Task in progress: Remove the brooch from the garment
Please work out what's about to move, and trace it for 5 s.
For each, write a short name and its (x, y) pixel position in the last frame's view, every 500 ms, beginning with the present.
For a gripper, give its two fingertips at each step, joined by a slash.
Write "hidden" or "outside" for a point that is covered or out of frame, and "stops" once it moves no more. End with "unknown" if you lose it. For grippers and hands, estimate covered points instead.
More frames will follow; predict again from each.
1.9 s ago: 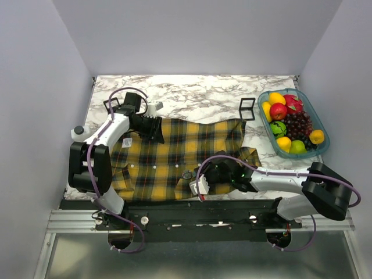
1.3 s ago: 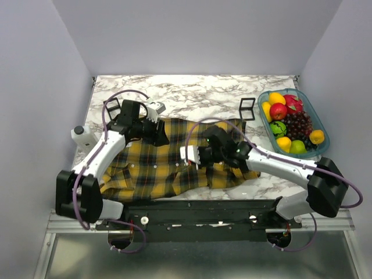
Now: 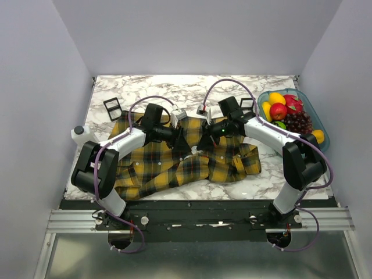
robot's left gripper: (189, 147)/(192, 150) (193, 150)/(194, 150) (194, 149)/(195, 150) (194, 153)/(194, 153) stops

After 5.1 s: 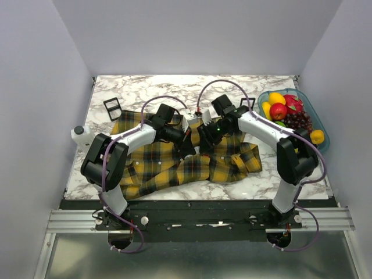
round greenish brooch: (196, 150) hidden hidden hidden hidden (191, 125) (193, 121) stops
robot's left gripper: (196, 152)/(196, 152) (189, 148)/(189, 148) (187, 147)/(187, 147) (192, 124)/(192, 124) (193, 116)/(193, 116) (189, 127)/(189, 127) (191, 124)/(191, 124) stops
robot's right gripper: (200, 151)/(204, 148) (211, 149)/(214, 144) (220, 148)/(223, 141) (225, 145)/(230, 137) (215, 122)/(225, 106) (203, 122)/(207, 108) (196, 122)/(199, 111) (194, 123)/(197, 113) stops

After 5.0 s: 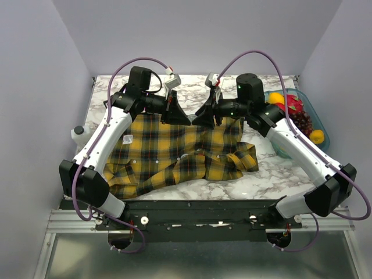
robot's left gripper: (191, 122)/(191, 122) (190, 122)/(190, 122) (189, 119)/(189, 119) (173, 120)/(173, 120) (117, 103)/(117, 103) (108, 101)/(108, 101) (112, 108)/(112, 108) (114, 111)/(114, 111) (110, 112)/(110, 112) (106, 112)/(107, 114) (105, 113)/(108, 116)
robot's right gripper: (193, 121)/(196, 114) (191, 120)/(195, 113) (197, 113)/(202, 110) (209, 124)/(216, 111) (213, 133)/(222, 119) (215, 137)/(224, 123) stops

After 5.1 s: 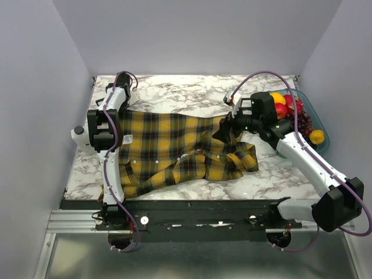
round silvery brooch: (184, 156) (184, 156) (184, 156) (184, 156) (184, 156) hidden hidden hidden hidden (179, 144) (178, 143)
robot's left gripper: (105, 112)/(108, 116) (104, 112)/(107, 116) (117, 113)/(121, 117) (159, 141)/(163, 143) (155, 141)/(160, 143) (154, 143)/(158, 144) (154, 142)/(158, 144) (154, 142)/(158, 144) (162, 141)/(166, 143) (176, 136)/(178, 138) (174, 138)/(177, 141)
robot's right gripper: (213, 135)/(222, 122) (213, 135)/(222, 122) (214, 135)/(223, 121) (211, 141)/(214, 132) (193, 155)/(193, 148) (191, 160)/(190, 152) (191, 163)/(189, 156) (187, 163)/(185, 158) (186, 155)/(186, 155) (183, 141)/(183, 141) (182, 142)/(182, 142)

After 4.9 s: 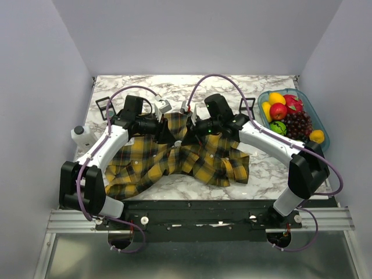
round silvery brooch: (178, 143) (178, 142) (178, 139) (178, 138) (178, 138) (179, 137) stops
robot's right gripper: (182, 142)/(182, 142) (182, 141)/(182, 141) (181, 138)/(181, 138) (181, 138)/(181, 138) (181, 138)/(181, 138) (182, 138)/(182, 138) (183, 137)/(183, 137) (188, 144)/(191, 137) (188, 137)/(191, 130) (184, 138)/(185, 134) (183, 138)/(184, 136)

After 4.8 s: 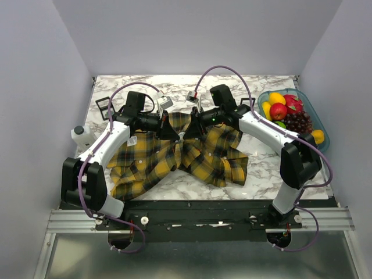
round silvery brooch: (181, 135) (181, 135) (182, 137) hidden hidden hidden (192, 104) (195, 106) stops
robot's left gripper: (180, 137)/(180, 137) (181, 137)/(181, 137) (181, 139)/(181, 139) (174, 135)/(174, 135) (168, 134)/(168, 134) (164, 98)/(164, 98) (189, 104)/(189, 104) (192, 106)/(192, 106) stops
robot's right gripper: (183, 138)/(184, 135) (182, 140)/(183, 138) (186, 138)/(187, 130) (205, 146)/(207, 136) (212, 146)/(215, 135) (218, 140)/(222, 130) (207, 106)/(211, 97) (202, 109)/(204, 101) (199, 110)/(201, 103) (198, 108)/(200, 103) (196, 107)/(198, 103)

